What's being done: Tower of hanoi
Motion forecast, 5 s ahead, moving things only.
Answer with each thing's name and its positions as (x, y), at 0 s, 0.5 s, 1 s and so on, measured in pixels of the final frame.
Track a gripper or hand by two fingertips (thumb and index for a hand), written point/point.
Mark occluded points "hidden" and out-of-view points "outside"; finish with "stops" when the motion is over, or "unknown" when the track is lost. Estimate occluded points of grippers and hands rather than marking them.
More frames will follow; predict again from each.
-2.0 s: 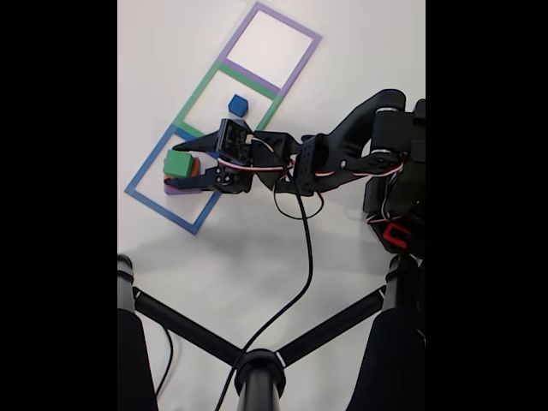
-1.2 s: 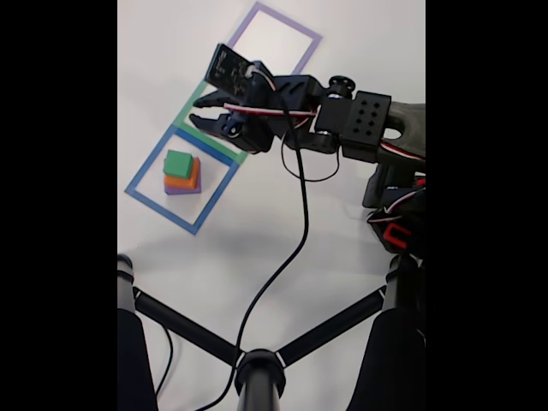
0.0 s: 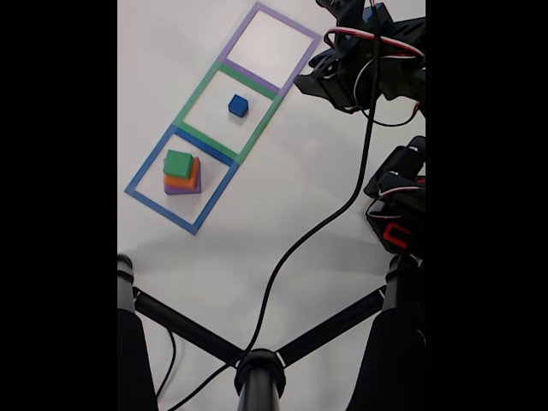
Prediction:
small blue cube: (238, 106) (238, 106) (238, 106) (238, 106) (238, 106) (237, 106) (236, 100) (233, 88) (260, 96) (299, 117) (234, 128)
black robot gripper: (295, 80)/(309, 63) (248, 104)/(274, 75) (235, 117)/(262, 83) (225, 122)/(251, 86) (220, 124)/(245, 90) (222, 118)/(238, 94) (223, 109)/(236, 90) (222, 94)/(233, 78) (247, 108)/(259, 86) (284, 135)/(295, 107) (223, 142)/(230, 117)

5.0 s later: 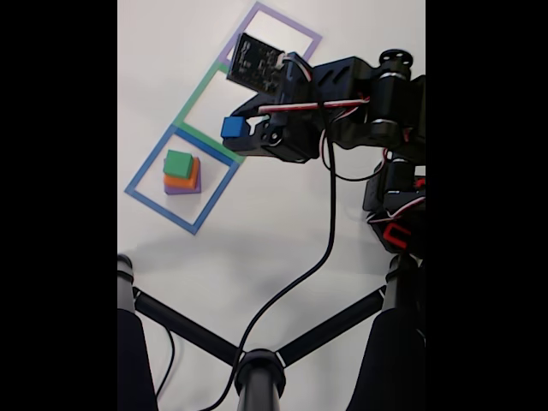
small blue cube: (234, 128) (195, 142) (183, 150) (181, 155) (180, 156) stops
black robot gripper: (223, 142)/(230, 117) (184, 153)/(191, 132) (172, 161)/(178, 140) (171, 166)/(176, 144) (169, 166)/(174, 145) (166, 166)/(172, 145) (161, 174)/(169, 143) (154, 164)/(160, 133) (196, 128)/(198, 115) (248, 98)/(252, 85) (254, 88)/(259, 77)

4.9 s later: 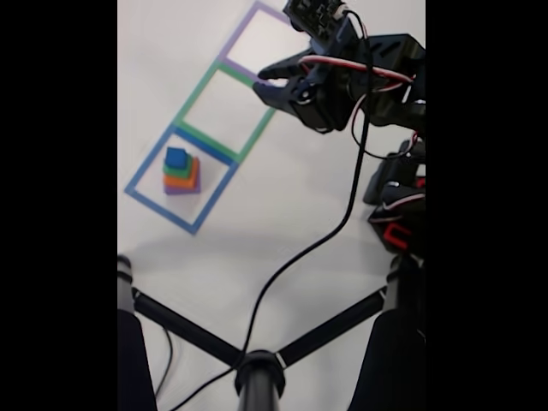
black robot gripper: (253, 86)/(258, 74) (258, 93)/(263, 85) (265, 99)/(270, 95) (278, 108)/(283, 105) (286, 117)/(290, 115) (292, 125)/(295, 122) stops

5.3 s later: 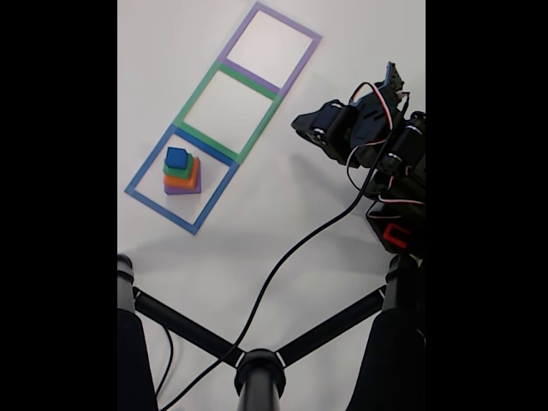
small blue cube: (176, 158) (176, 158) (176, 158) (176, 158) (174, 158) (175, 159) (177, 163) (174, 162) (202, 79) (243, 22) (276, 20)
green block: (178, 164) (178, 164) (178, 164) (178, 164) (177, 164) (178, 165) (179, 166) (176, 166) (203, 86) (242, 32) (275, 29)
orange block: (181, 172) (181, 172) (181, 172) (181, 172) (180, 172) (180, 172) (180, 172) (176, 172) (203, 96) (241, 42) (272, 39)
large purple block: (182, 176) (182, 176) (182, 176) (182, 176) (182, 176) (182, 176) (182, 176) (179, 176) (204, 103) (241, 51) (271, 46)
human hand: outside outside (235, 139)/(154, 122) (210, 164)/(160, 161) (202, 167)/(156, 174) (196, 165)/(157, 170) (202, 166)/(151, 171) (200, 171)/(154, 176) (227, 104)/(185, 99) (262, 57)/(224, 42) (290, 55)/(255, 35)

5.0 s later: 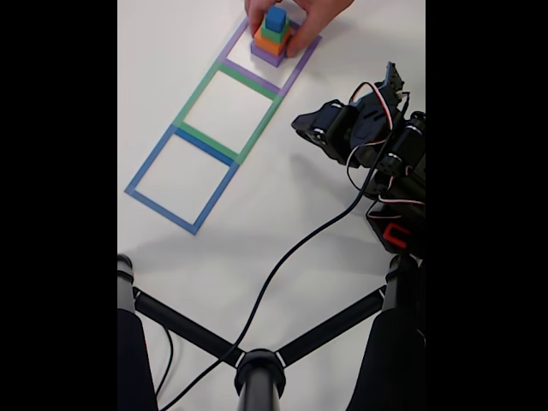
black robot gripper: (292, 125)/(295, 122) (292, 125)/(295, 122) (292, 125)/(295, 122) (292, 125)/(295, 122) (292, 125)/(295, 122) (291, 125)/(295, 121) (290, 125)/(293, 121) (285, 114)/(288, 109) (265, 58)/(268, 53) (284, 25)/(287, 20) (312, 14)/(317, 9)

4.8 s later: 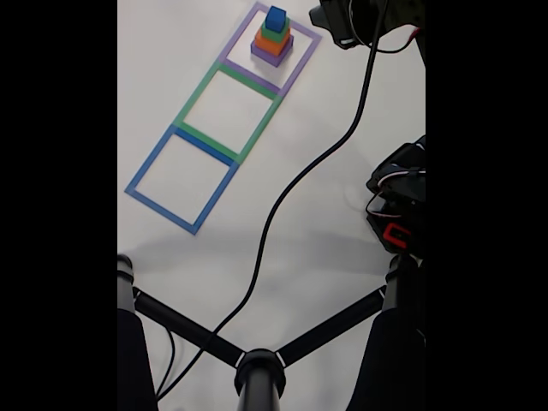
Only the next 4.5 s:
black robot gripper: (310, 15)/(314, 9) (316, 13)/(320, 9) (297, 2)/(309, 0) (265, 30)/(303, 8) (260, 30)/(297, 8) (254, 31)/(291, 8) (248, 31)/(285, 8) (250, 29)/(280, 9) (252, 27)/(276, 11) (257, 23)/(276, 10)

